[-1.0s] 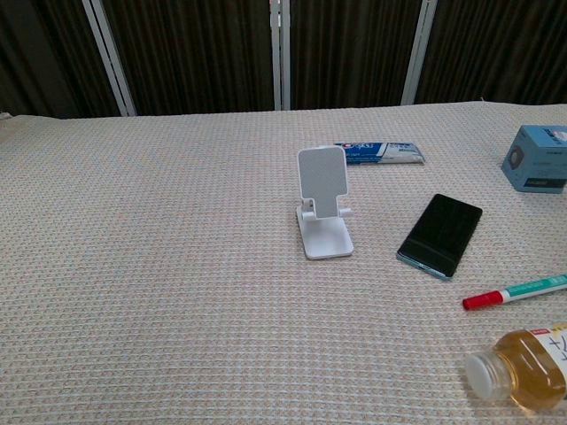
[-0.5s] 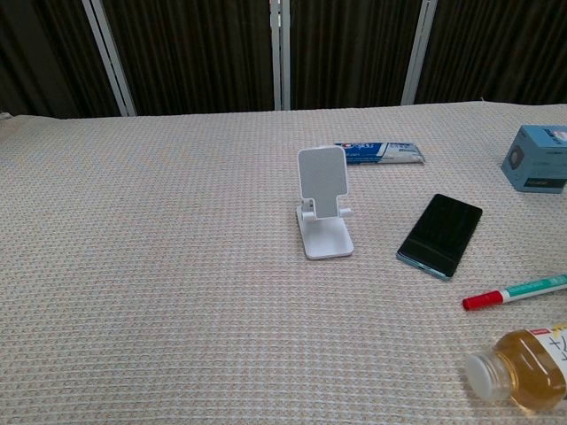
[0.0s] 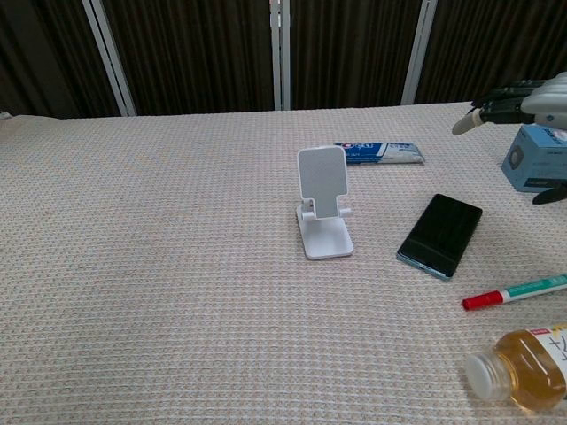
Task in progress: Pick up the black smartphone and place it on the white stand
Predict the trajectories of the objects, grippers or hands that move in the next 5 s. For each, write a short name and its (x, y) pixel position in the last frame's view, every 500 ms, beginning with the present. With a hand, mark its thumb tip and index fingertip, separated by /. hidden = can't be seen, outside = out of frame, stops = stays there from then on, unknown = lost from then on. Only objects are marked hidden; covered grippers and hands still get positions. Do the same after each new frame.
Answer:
black smartphone: (441, 235) (441, 235) (438, 233) (438, 233) (439, 230) (450, 172) (398, 101) (336, 103) (315, 128) (321, 149) (324, 144)
silver five-fingered robot hand: (534, 201)/(455, 131) (470, 251)/(389, 212) (460, 255)/(388, 214) (470, 251)/(397, 216) (464, 248)/(407, 217) (474, 192)/(407, 173) (427, 129)/(356, 120) (366, 139)/(297, 137) (346, 163)/(279, 166) (352, 180)/(287, 183) (354, 175)/(291, 179)

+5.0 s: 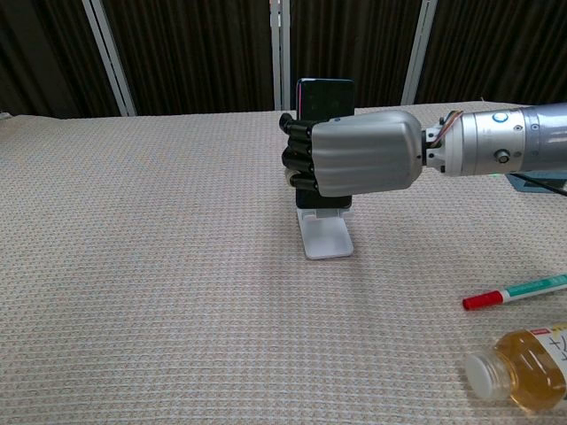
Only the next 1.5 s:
black smartphone: (324, 144) (329, 150) (322, 154) (332, 153)
silver five-fingered robot hand: (354, 175)/(291, 179) (359, 180)/(294, 183) (364, 180)/(289, 179) (374, 154)/(281, 142)

